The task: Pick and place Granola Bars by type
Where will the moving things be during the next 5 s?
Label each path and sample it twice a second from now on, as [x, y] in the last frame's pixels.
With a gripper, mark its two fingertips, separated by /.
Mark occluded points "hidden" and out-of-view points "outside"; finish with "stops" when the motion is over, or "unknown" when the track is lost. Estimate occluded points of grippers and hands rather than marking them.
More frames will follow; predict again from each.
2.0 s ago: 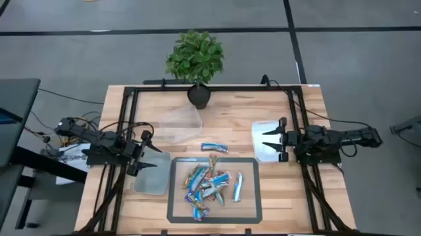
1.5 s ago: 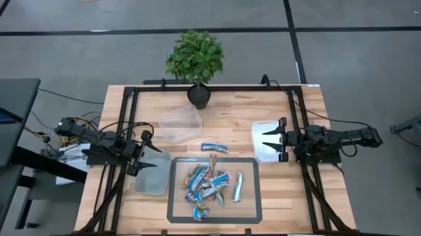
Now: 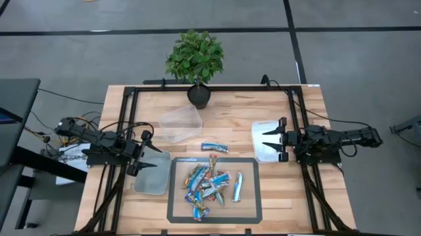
blue granola bar: [214, 147] [214, 147] [214, 147] [214, 147] [217, 145] [219, 143] [219, 138] [205, 120] [179, 115] [180, 120] [180, 126]
robot's left gripper: [163, 153]/[158, 166] [172, 145]/[171, 157] [204, 151]/[202, 163] [210, 142]/[209, 153] [209, 138]/[208, 148] [209, 145]/[209, 148] [218, 137]/[218, 139] [195, 120]/[196, 122] [172, 119]/[174, 121] [177, 124]/[178, 126] [178, 120]/[182, 128]

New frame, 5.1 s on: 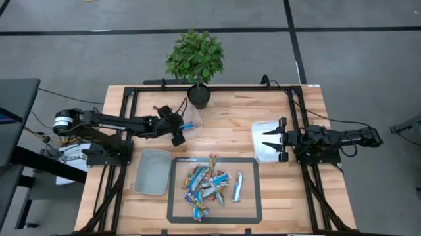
green and gold granola bar: [191, 176] [191, 176] [191, 176] hidden hidden hidden hidden hidden [149, 176] [152, 178] [153, 180]
robot's left gripper: [181, 118]/[185, 126] [193, 141]/[193, 151] [195, 164]/[197, 173] [190, 170]/[192, 177] [190, 173]/[192, 180] [191, 175]/[192, 178] [197, 169]/[197, 170] [170, 165]/[170, 166] [148, 172]/[149, 173] [149, 175]/[150, 177] [161, 175]/[165, 181]

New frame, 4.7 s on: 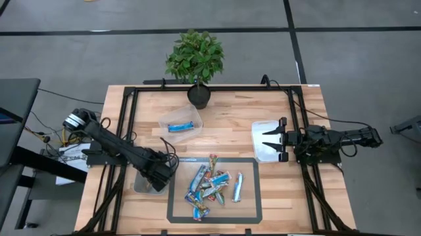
robot's left gripper: [149, 173]/[152, 177] [176, 177]/[179, 183] [198, 173]/[200, 180] [200, 167]/[203, 172] [198, 171]/[201, 178] [199, 172]/[202, 179] [202, 175]/[204, 177] [196, 149]/[197, 151] [175, 118]/[176, 120] [183, 120]/[183, 121] [187, 125]/[188, 129]

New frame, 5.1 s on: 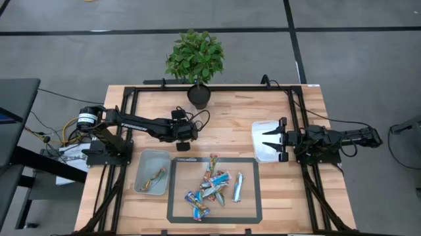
robot's left gripper: [187, 124]/[188, 130] [188, 121]/[190, 130] [198, 153]/[199, 162] [195, 189]/[194, 199] [197, 197]/[193, 206] [199, 200]/[195, 208] [199, 201]/[196, 209] [198, 205]/[198, 206] [202, 190]/[202, 191] [199, 140]/[200, 141] [188, 116]/[188, 116]

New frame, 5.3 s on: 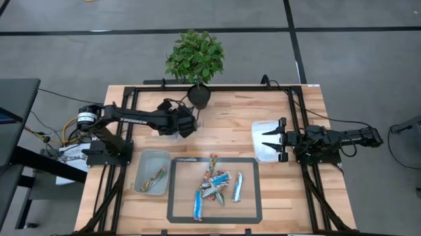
robot's left gripper: [179, 114]/[180, 115] [184, 123]/[186, 126] [186, 122]/[191, 129] [187, 124]/[192, 130] [192, 131]/[196, 138] [195, 171]/[195, 181] [204, 184]/[203, 193] [205, 179]/[204, 188] [205, 179]/[203, 188] [207, 181]/[205, 190] [209, 186]/[206, 195]

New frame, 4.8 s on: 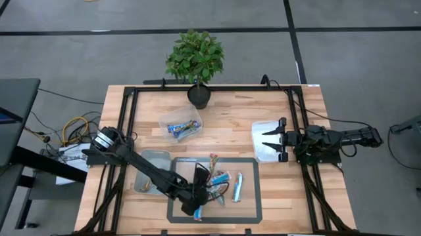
green and silver granola bar: [212, 190] [212, 190] [212, 190] [212, 190] hidden hidden hidden hidden [151, 179] stops
robot's left gripper: [209, 187]/[206, 196] [210, 184]/[209, 193] [214, 188]/[213, 197] [213, 188]/[213, 194] [208, 186]/[208, 188] [173, 171]/[174, 173] [155, 174]/[157, 175] [149, 176]/[151, 179] [166, 180]/[170, 186] [202, 182]/[202, 189] [214, 174]/[212, 180]

